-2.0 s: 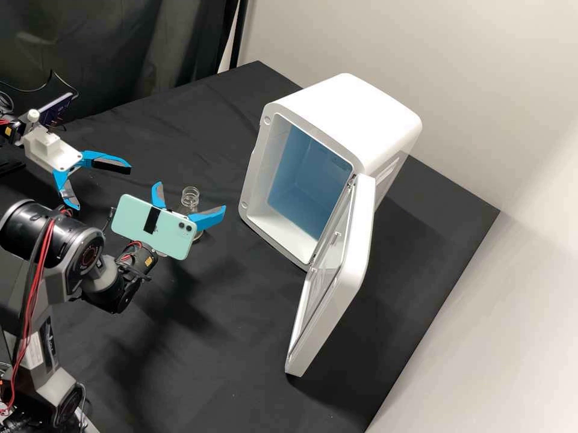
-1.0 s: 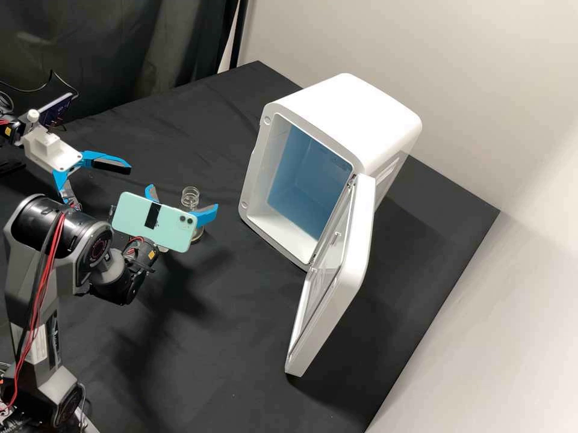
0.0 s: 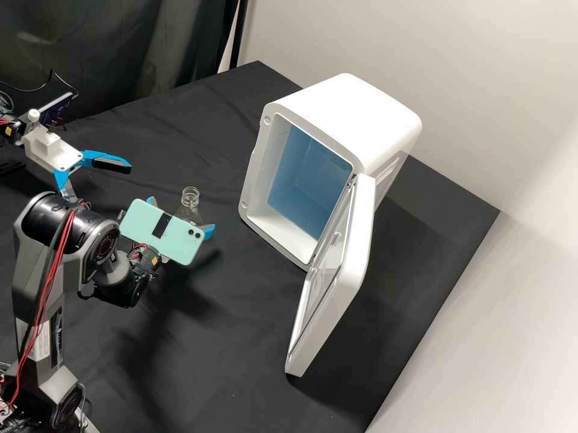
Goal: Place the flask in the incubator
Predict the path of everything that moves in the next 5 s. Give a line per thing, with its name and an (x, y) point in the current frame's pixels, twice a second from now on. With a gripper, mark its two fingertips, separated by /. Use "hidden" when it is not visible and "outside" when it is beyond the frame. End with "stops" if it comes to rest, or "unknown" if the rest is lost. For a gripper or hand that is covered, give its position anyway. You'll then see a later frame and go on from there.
right gripper: (152, 197)/(216, 226) (152, 198)/(215, 227) (156, 198)/(215, 227) (163, 199)/(215, 226) (170, 201)/(209, 221) (177, 203)/(204, 217) (181, 204)/(202, 215) (184, 203)/(201, 213) (181, 201)/(204, 213) (175, 198)/(210, 216) (169, 195)/(216, 217)

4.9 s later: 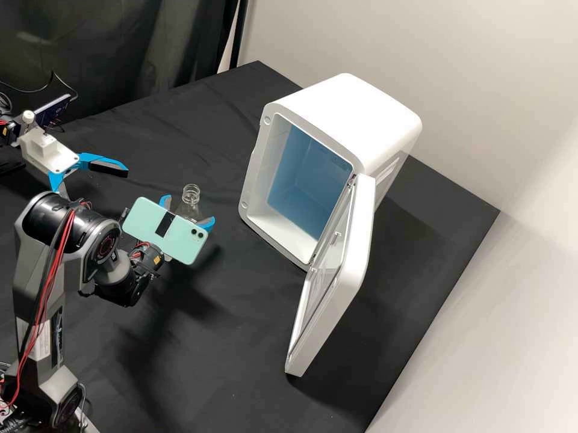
clear glass flask: (190, 215) (190, 215) (190, 215) (190, 215) (190, 215) (190, 215) (190, 215) (190, 215) (192, 215) (193, 215) (201, 219)
right gripper: (170, 196)/(214, 217) (165, 190)/(223, 217) (163, 193)/(223, 219) (163, 193)/(223, 219) (163, 193)/(223, 218) (165, 193)/(222, 217) (171, 195)/(217, 214) (178, 197)/(212, 211) (182, 198)/(209, 209) (183, 198)/(209, 209) (192, 202)/(218, 216)

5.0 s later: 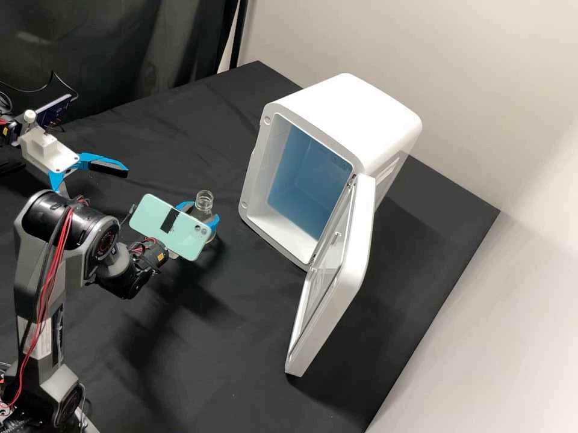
right gripper: (192, 202)/(218, 216) (198, 194)/(225, 207) (194, 191)/(227, 208) (186, 193)/(232, 217) (175, 199)/(231, 228) (174, 199)/(233, 229) (176, 200)/(234, 230) (179, 202)/(235, 233) (184, 204)/(233, 233) (191, 207)/(228, 229) (195, 209)/(225, 226)

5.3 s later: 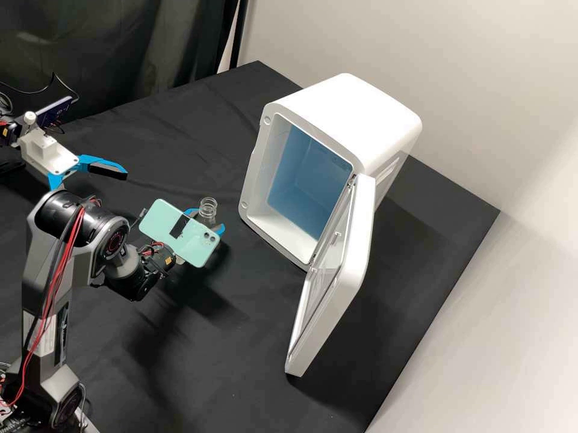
clear glass flask: (206, 226) (207, 226) (212, 227) (215, 226) (232, 226) (239, 227) (240, 228) (249, 225) (261, 221) (274, 217) (286, 217)
right gripper: (197, 210)/(223, 225) (199, 210)/(223, 224) (205, 210)/(229, 225) (209, 209)/(232, 223) (227, 207)/(250, 224) (234, 207)/(257, 225) (235, 207)/(258, 226) (245, 205)/(267, 224) (257, 201)/(278, 220) (269, 198)/(290, 217) (283, 196)/(303, 216)

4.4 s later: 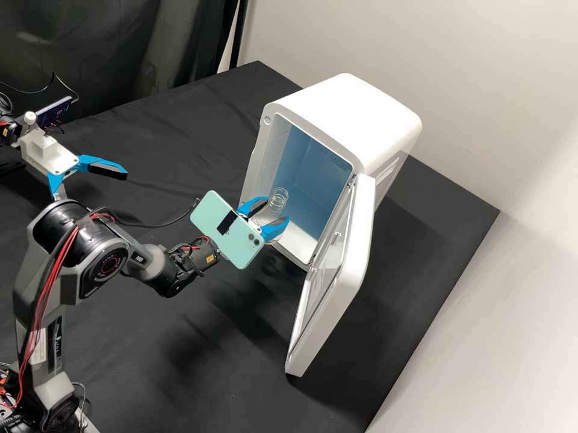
clear glass flask: (272, 217) (285, 217) (297, 217) (310, 216) (318, 203) (322, 192) (322, 189) stops
left gripper: (127, 174)/(71, 214) (128, 175)/(72, 215) (128, 176)/(72, 216) (128, 177)/(72, 216) (129, 178)/(73, 217) (130, 179)/(74, 218) (131, 178)/(77, 218) (133, 178)/(80, 217) stops
right gripper: (267, 198)/(288, 217) (281, 197)/(301, 216) (295, 195)/(314, 214) (308, 193)/(326, 213) (315, 184)/(333, 203) (317, 178)/(335, 196) (316, 177)/(334, 195) (315, 178)/(333, 195) stops

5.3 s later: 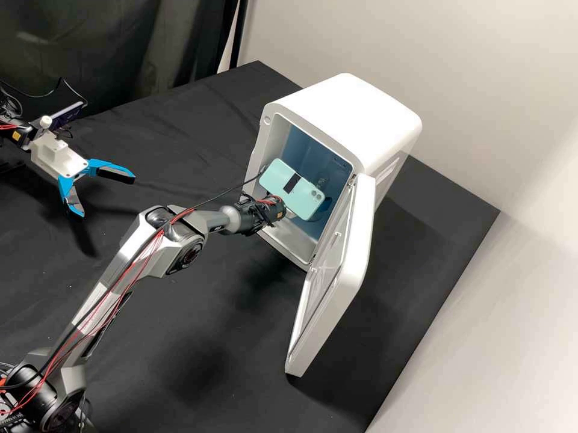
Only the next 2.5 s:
right gripper: (307, 176)/(333, 200) (299, 174)/(335, 205) (293, 173)/(337, 207) (293, 175)/(338, 210) (294, 176)/(339, 212) (294, 178)/(340, 215)

